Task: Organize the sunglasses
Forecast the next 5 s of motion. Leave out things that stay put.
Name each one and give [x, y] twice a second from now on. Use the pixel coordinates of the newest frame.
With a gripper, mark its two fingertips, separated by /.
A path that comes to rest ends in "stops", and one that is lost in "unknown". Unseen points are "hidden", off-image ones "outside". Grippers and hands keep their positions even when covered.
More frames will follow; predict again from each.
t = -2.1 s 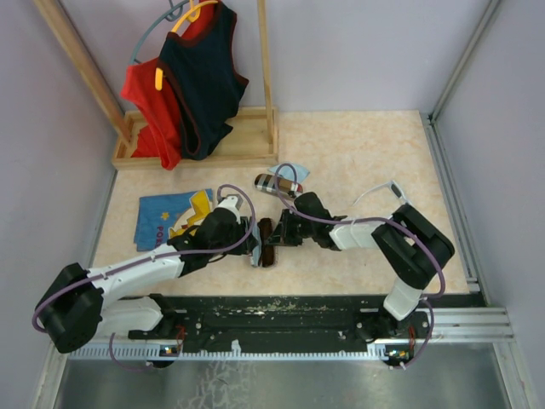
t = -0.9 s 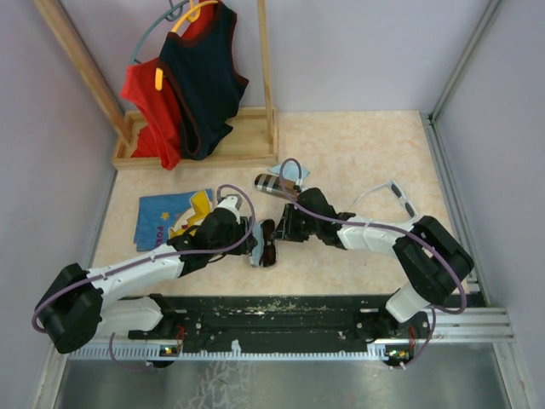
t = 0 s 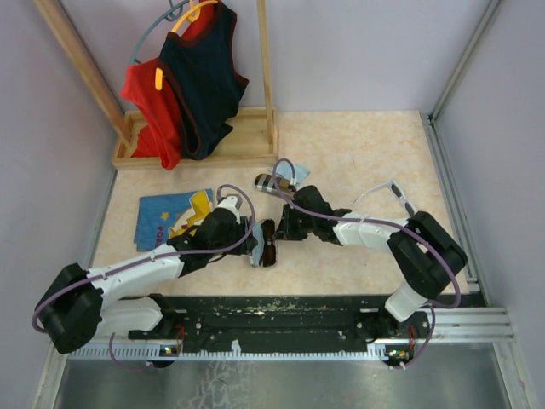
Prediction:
robot's right gripper: [273, 238]/[274, 238] [273, 240]/[273, 240] [270, 242]/[270, 242] [270, 240]/[271, 240] [278, 239]/[280, 239] [280, 240]/[283, 240] [279, 244]/[283, 244] [277, 242]/[281, 242] stops

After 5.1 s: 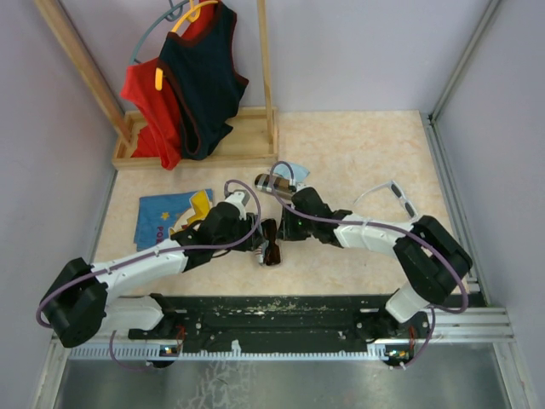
flag-print glasses case: [268, 242] [268, 242] [268, 242] [269, 241] [269, 243] [267, 243] [267, 243] [267, 243] [291, 228] [315, 202] [328, 180]
robot's left gripper: [255, 238]/[264, 239] [255, 237]/[264, 239] [256, 237]/[265, 238] [260, 236]/[268, 237] [271, 243]/[279, 245] [252, 219]/[266, 221] [214, 206]/[234, 206] [207, 212]/[228, 212] [209, 215]/[229, 215] [215, 218]/[235, 219] [216, 218]/[236, 219]
robot's right gripper: [277, 236]/[282, 236] [286, 240]/[288, 240] [281, 243]/[283, 243] [281, 243]/[283, 243] [279, 241]/[281, 241] [283, 231]/[304, 231] [259, 230]/[286, 230] [255, 243]/[281, 241] [276, 237]/[294, 236] [322, 182]/[340, 182] [321, 182]/[337, 180]

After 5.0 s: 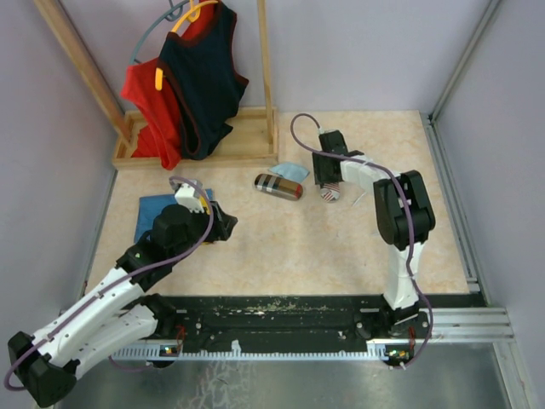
brown plaid glasses case: [278, 187] [278, 187] [278, 187] [278, 189] [276, 202] [274, 214] [272, 228] [271, 239] stops
robot's left gripper: [216, 218]/[236, 219] [212, 212]/[234, 213] [204, 206]/[228, 210] [201, 205]/[226, 208] [197, 204]/[222, 206] [189, 201]/[214, 202] [176, 200]/[201, 198] [201, 203]/[224, 201] [240, 214]/[255, 215] [251, 216]/[264, 217] [250, 226]/[262, 228]
robot's right gripper: [321, 181]/[337, 179] [319, 181]/[344, 176] [293, 172]/[314, 159] [275, 187]/[287, 170] [271, 196]/[280, 180] [269, 205]/[276, 191] [270, 245]/[275, 225] [268, 231]/[285, 209] [282, 255]/[293, 252] [281, 261]/[289, 259] [284, 251]/[292, 251]

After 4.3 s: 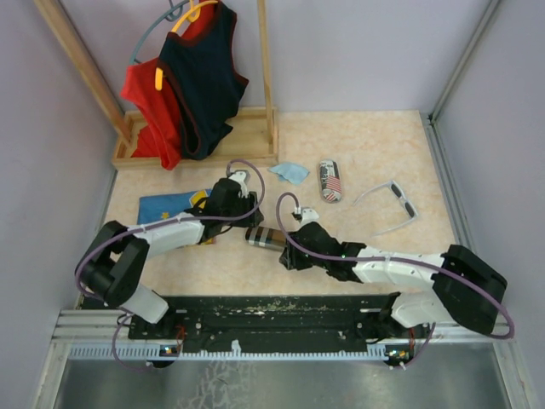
brown plaid glasses case: [271, 239] [270, 239] [270, 239] [271, 240] [271, 240] [271, 240] [272, 240] [274, 240] [280, 238] [278, 214] [268, 213]
robot's left gripper: [249, 216]/[262, 217] [252, 220]/[265, 222] [253, 230]/[264, 233] [261, 241]/[272, 244] [248, 228]/[263, 230] [211, 219]/[231, 218] [206, 223]/[225, 221] [206, 224]/[226, 222] [206, 222]/[226, 221] [219, 207]/[238, 214] [226, 203]/[241, 220]
robot's right gripper: [280, 259]/[288, 257] [281, 257]/[288, 256] [283, 244]/[290, 244] [284, 237]/[293, 236] [288, 231]/[309, 230] [260, 229]/[286, 224] [262, 238]/[284, 231] [265, 240]/[283, 234] [271, 236]/[288, 231] [272, 214]/[286, 206] [264, 216]/[272, 203]

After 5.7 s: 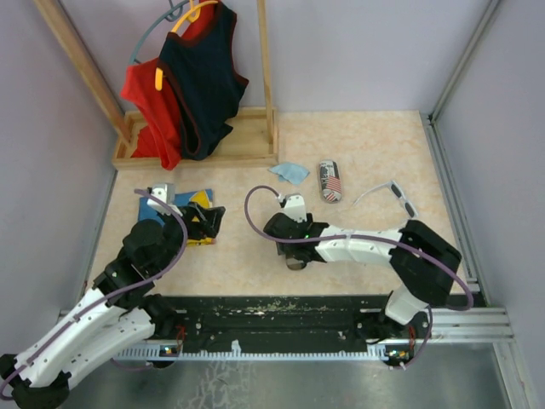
brown plaid glasses case: [292, 245] [291, 245] [291, 245] [291, 245] [291, 245] [291, 245] [291, 245] [286, 237] [273, 217] [272, 221] [277, 228]
robot's left gripper: [200, 206]/[223, 207] [197, 210]/[220, 209] [212, 208]/[240, 207] [268, 228]/[297, 226] [273, 240]/[301, 237] [279, 240]/[305, 236] [282, 242]/[301, 239] [275, 234]/[295, 232] [265, 209]/[280, 215] [267, 210]/[274, 229] [275, 215]/[278, 238]
robot's right gripper: [285, 242]/[303, 238] [280, 243]/[301, 239] [293, 216]/[319, 218] [332, 225]/[354, 236] [331, 226]/[352, 236] [330, 228]/[352, 237] [330, 228]/[352, 237] [326, 226]/[347, 231] [316, 217]/[328, 207] [291, 246]/[290, 215] [282, 241]/[282, 209]

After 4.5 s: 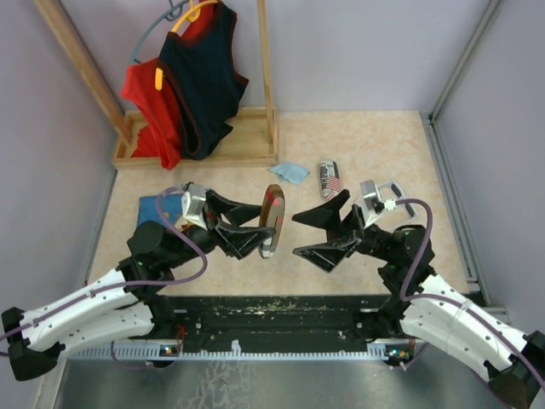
brown plaid glasses case: [272, 221] [277, 227] [276, 217] [275, 205] [272, 202] [269, 204] [270, 223] [280, 235] [285, 241] [288, 246] [291, 250]
robot's left gripper: [266, 209]/[274, 228] [274, 215]/[277, 238] [278, 215]/[281, 237] [265, 199]/[276, 216] [259, 194]/[276, 204] [253, 196]/[271, 206] [258, 215]/[274, 226] [267, 227]/[278, 240] [269, 230]/[280, 243] [272, 232]/[288, 250] [279, 242]/[296, 263]
robot's right gripper: [293, 246]/[292, 216] [282, 241]/[283, 209] [279, 240]/[279, 217] [276, 218]/[284, 204] [279, 209]/[294, 204] [287, 207]/[310, 199] [328, 208]/[357, 209] [341, 213]/[371, 215] [342, 215]/[372, 217] [342, 216]/[372, 217] [353, 211]/[384, 214]

